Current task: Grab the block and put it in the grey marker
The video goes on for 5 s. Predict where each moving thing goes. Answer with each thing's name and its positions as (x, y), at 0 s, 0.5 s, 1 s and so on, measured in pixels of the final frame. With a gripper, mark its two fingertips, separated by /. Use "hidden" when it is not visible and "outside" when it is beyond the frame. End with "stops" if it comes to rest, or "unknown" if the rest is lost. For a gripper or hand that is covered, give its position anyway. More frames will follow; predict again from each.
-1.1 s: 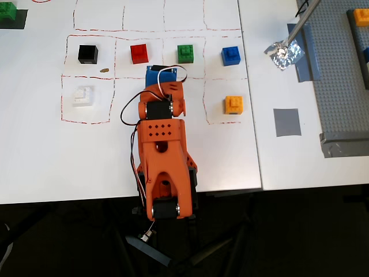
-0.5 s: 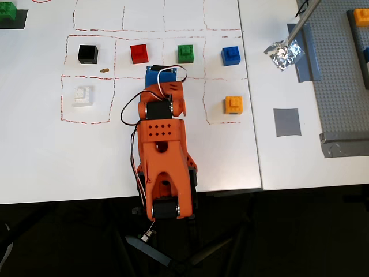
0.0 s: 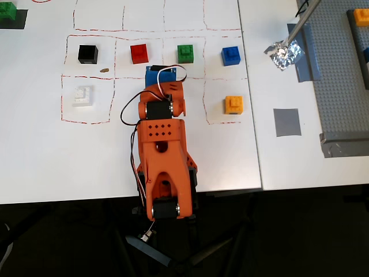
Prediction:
gripper: (159, 71)/(159, 71) (160, 81)/(160, 81) (166, 57)/(174, 56) (173, 67)/(204, 63) (176, 62)/(209, 59) (180, 62)/(208, 59) (184, 65)/(204, 63) (184, 65)/(198, 63) (202, 69)/(218, 69) (253, 88)/(269, 90) (283, 105)/(299, 107)

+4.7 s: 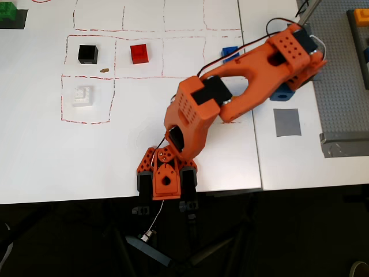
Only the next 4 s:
gripper: (265, 96)/(282, 99) (292, 113)/(309, 114) (287, 127)/(303, 127) (290, 131)/(306, 131) (274, 138)/(300, 141) (230, 92)/(253, 92) (180, 58)/(180, 58) (162, 59)/(162, 59) (156, 66)/(156, 66)

